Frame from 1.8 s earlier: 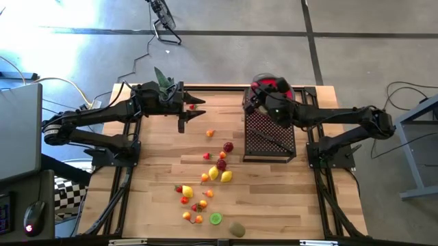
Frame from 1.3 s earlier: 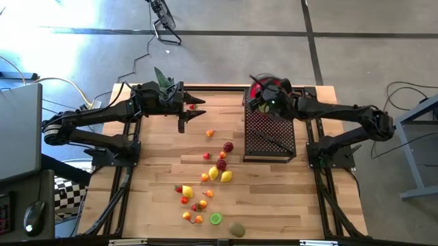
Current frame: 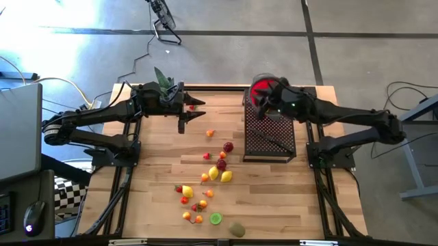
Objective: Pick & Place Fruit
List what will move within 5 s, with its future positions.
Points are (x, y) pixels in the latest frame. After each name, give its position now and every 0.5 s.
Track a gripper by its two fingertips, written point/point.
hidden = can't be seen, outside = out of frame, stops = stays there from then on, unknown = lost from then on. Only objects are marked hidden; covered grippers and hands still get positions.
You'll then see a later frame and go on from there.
robot's left gripper: (206, 104)/(206, 113) (205, 108)/(205, 116) (203, 122)/(203, 130) (202, 140)/(201, 150) (199, 154)/(197, 163) stops
robot's right gripper: (251, 93)/(254, 90) (243, 118)/(243, 118) (242, 132)/(242, 132) (241, 151)/(241, 151) (236, 166)/(236, 166) (241, 198)/(241, 198) (236, 221)/(236, 221) (238, 220)/(238, 220) (243, 229)/(243, 229) (239, 231)/(240, 226) (237, 235)/(241, 219)

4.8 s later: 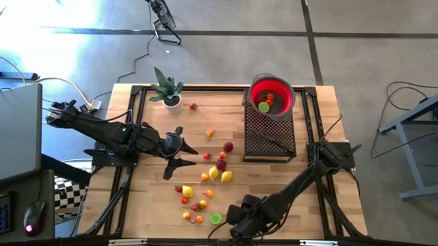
robot's left gripper: (198, 154)/(197, 164) (198, 155)/(196, 164) (197, 155)/(196, 164) (197, 155)/(196, 164) (197, 155)/(196, 164) (197, 155)/(196, 164) (197, 155)/(196, 164) (198, 147)/(198, 156) (199, 132)/(200, 141) (199, 115)/(201, 124) (198, 111)/(200, 119)
robot's right gripper: (236, 233)/(240, 219) (236, 237)/(240, 222) (235, 237)/(238, 222) (236, 239)/(239, 224) (237, 237)/(239, 226) (238, 238)/(240, 227) (237, 221)/(240, 209) (241, 182)/(245, 171) (244, 141)/(249, 131) (255, 114)/(260, 105) (264, 98)/(270, 90)

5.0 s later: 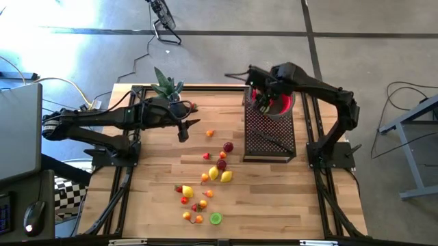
brown kiwi: (259, 103) (261, 100) (264, 102) hidden hidden hidden hidden (269, 97) stops
robot's left gripper: (198, 111)/(200, 119) (198, 111)/(200, 119) (198, 111)/(200, 119) (198, 111)/(200, 119) (198, 111)/(200, 119) (199, 114)/(201, 122) (195, 122)/(197, 130) (189, 147)/(190, 155) (177, 160)/(176, 168) (175, 170)/(173, 178) (175, 176)/(172, 184)
robot's right gripper: (264, 98)/(270, 90) (266, 94)/(273, 87) (267, 102)/(274, 95) (268, 102)/(276, 92) (270, 97)/(275, 91) (254, 117)/(254, 116) (242, 135)/(242, 135) (238, 149)/(238, 149) (238, 154)/(238, 154) stops

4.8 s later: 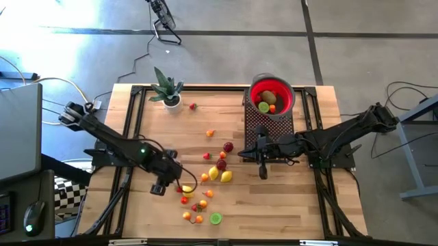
red strawberry: (179, 189) (179, 189) (179, 189) (179, 189) (179, 188) (180, 186) (188, 175) (197, 160) (217, 129) (231, 101) (238, 90)
yellow lemon: (188, 191) (188, 191) (188, 191) (188, 191) (189, 191) (190, 189) (189, 187) (190, 184) (192, 181) (191, 181) (188, 179)
robot's left gripper: (175, 174)/(173, 182) (175, 179)/(172, 186) (175, 181)/(172, 188) (175, 182)/(173, 189) (174, 184)/(174, 186) (170, 186)/(170, 186) (173, 178)/(173, 178) (192, 158)/(192, 158) (211, 127)/(211, 127) (227, 98)/(227, 98) (240, 89)/(240, 89)
robot's right gripper: (238, 154)/(238, 154) (239, 154)/(239, 154) (239, 154)/(239, 154) (239, 154)/(239, 154) (239, 154)/(239, 154) (239, 154)/(239, 154) (239, 157)/(239, 157) (243, 169)/(243, 168) (243, 168)/(243, 168) (242, 138)/(242, 138) (248, 108)/(248, 108)

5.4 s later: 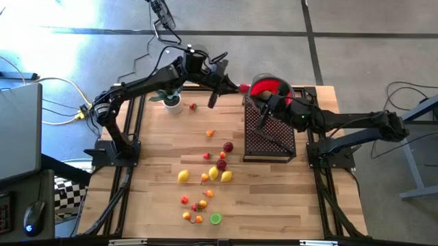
red strawberry: (243, 89) (244, 94) (247, 102) (248, 101) (248, 101) (248, 101) (253, 97) (261, 91) (262, 94) (263, 97) (260, 98)
robot's left gripper: (241, 92)/(241, 92) (242, 97)/(241, 97) (245, 104)/(245, 104) (245, 103)/(245, 103) (245, 103)/(245, 103) (245, 101)/(244, 105) (241, 92)/(239, 99) (234, 89)/(232, 94) stops
robot's right gripper: (250, 96)/(250, 96) (245, 103)/(251, 92) (243, 108)/(249, 94) (243, 107)/(248, 96) (244, 104)/(247, 98) (244, 105)/(247, 98) (247, 99)/(251, 93) (259, 91)/(264, 86) (266, 94)/(271, 91) (266, 100)/(271, 96) (264, 96)/(271, 91)

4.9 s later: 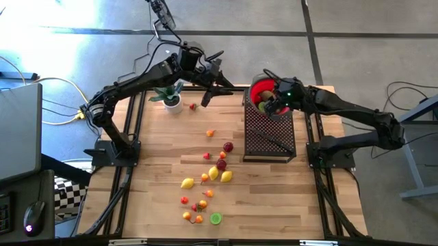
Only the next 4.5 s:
yellow lemon: (188, 183) (186, 181) (184, 179) (182, 177) (181, 175) (182, 176) (184, 178) (185, 180) (185, 180) (180, 178)
robot's left gripper: (234, 88)/(233, 94) (234, 101)/(233, 104) (217, 113)/(217, 113) (202, 129)/(202, 130) (188, 147)/(189, 147) (184, 153)/(185, 154) (178, 151)/(182, 157) (180, 150)/(189, 159) (189, 166)/(197, 175) (185, 173)/(193, 184)
robot's right gripper: (265, 97)/(272, 92) (260, 102)/(260, 101) (251, 118)/(251, 118) (248, 120)/(248, 120) stops

